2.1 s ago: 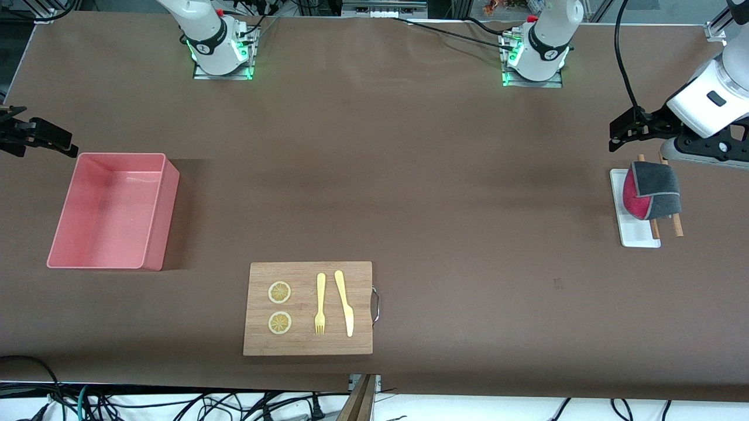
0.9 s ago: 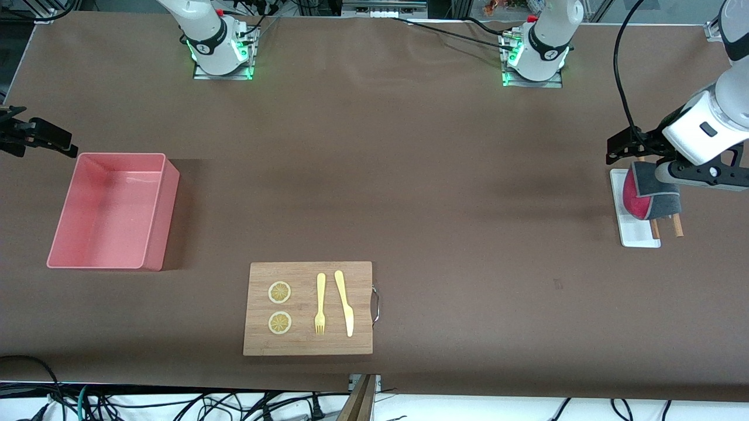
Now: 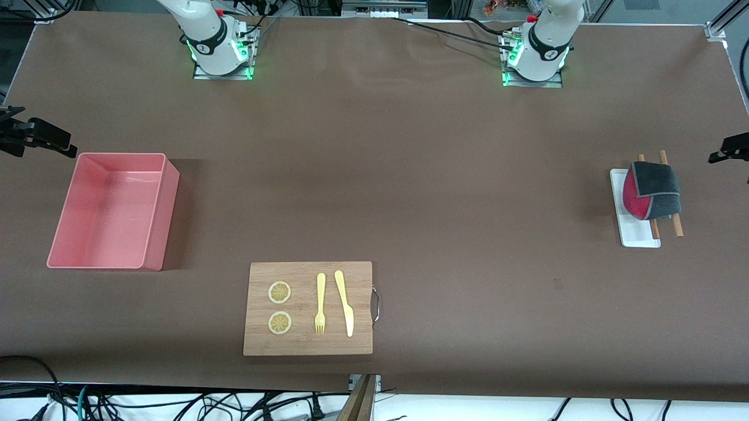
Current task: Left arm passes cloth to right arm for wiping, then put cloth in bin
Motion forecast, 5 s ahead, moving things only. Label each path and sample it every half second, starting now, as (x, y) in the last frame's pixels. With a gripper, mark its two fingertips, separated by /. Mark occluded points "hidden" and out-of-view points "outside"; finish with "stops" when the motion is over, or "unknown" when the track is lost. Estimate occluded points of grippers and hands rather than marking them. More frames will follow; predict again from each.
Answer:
grey and red cloth: (652, 191) (652, 191) (652, 191) (652, 191) (653, 191) (654, 191) (665, 191) (687, 194) (666, 205) (602, 222) (525, 241)
robot's left gripper: (713, 160)/outside (739, 166)/outside (702, 184)/(717, 213) (677, 191)/(690, 220) (664, 194)/(675, 221) (666, 207)/(669, 213) (704, 208)/(704, 208) outside (734, 194)/(735, 195) (650, 206)/(651, 206) (550, 223)/(550, 222)
robot's right gripper: (24, 153)/(73, 154) (24, 153)/(72, 154) (24, 153)/(72, 154) (29, 158)/(77, 159) (33, 161)/(81, 162) (56, 178)/(99, 178) (69, 178)/(109, 180) (153, 193)/(179, 207) (236, 203)/(259, 225) (287, 216)/(303, 242) (331, 220)/(341, 249)

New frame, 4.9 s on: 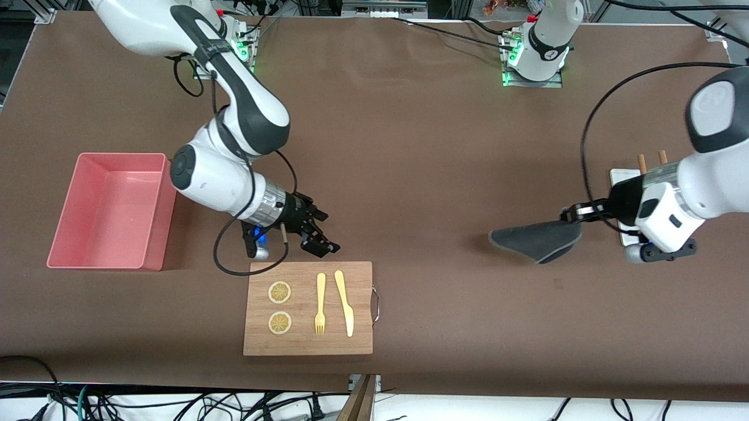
grey and red cloth: (538, 240) (460, 248) (409, 246) (403, 239) (395, 236) (395, 233) (395, 231) (389, 225) (387, 220) (389, 224) (391, 205)
robot's left gripper: (564, 218)/(565, 218) (463, 220)/(464, 220) (411, 217)/(412, 217) (401, 212)/(402, 212) (389, 203)/(390, 203) (387, 202)/(388, 202) (388, 202)/(388, 202) (374, 190)/(375, 190) (374, 190)/(375, 190) (377, 195)/(384, 194) (433, 206)/(465, 203)
robot's right gripper: (324, 220)/(335, 249) (355, 222)/(360, 252) (365, 223)/(369, 253) (377, 222)/(380, 249) (377, 229)/(379, 257) (371, 234)/(372, 264) (372, 231)/(375, 260) (379, 229)/(381, 257) (384, 241)/(385, 247) (383, 246)/(383, 246) (398, 222)/(398, 222)

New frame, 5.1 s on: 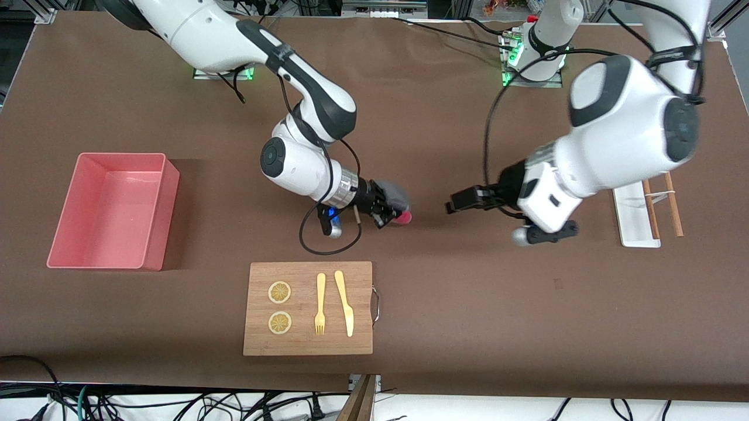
grey and red cloth: (391, 202) (355, 170) (320, 175) (286, 188) (254, 200) (275, 199) (296, 198) (315, 199) (324, 206) (329, 213) (253, 213)
robot's left gripper: (445, 208)/(478, 205) (496, 215)/(534, 215) (543, 215)/(584, 224) (602, 185)/(649, 197) (624, 158)/(675, 170) (602, 164)/(648, 174) (615, 168)/(662, 177) (609, 168)/(656, 177) stops
robot's right gripper: (398, 215)/(398, 215) (353, 178)/(353, 178) (318, 186)/(318, 186) (274, 206)/(274, 207) (231, 213)/(231, 213) (204, 215)/(204, 215) (258, 221)/(258, 221) (318, 219)/(318, 219) (350, 213)/(350, 214) (299, 225)/(299, 225) (230, 224)/(230, 224)

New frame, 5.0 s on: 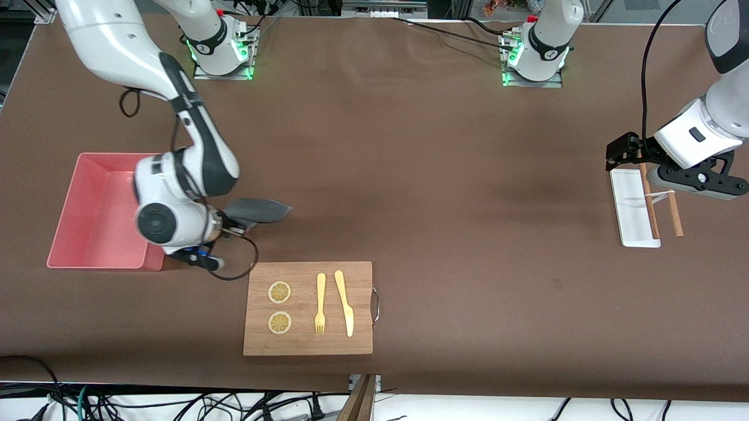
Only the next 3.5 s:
grey and red cloth: (255, 214) (175, 183) (119, 167) (121, 190) (127, 202) (130, 208) stops
robot's right gripper: (232, 224)/(232, 224) (156, 192)/(156, 192) (97, 179)/(97, 179) (102, 204)/(103, 204) (107, 218)/(120, 216) (56, 194)/(93, 193) (47, 160)/(89, 159) (20, 137)/(69, 134)

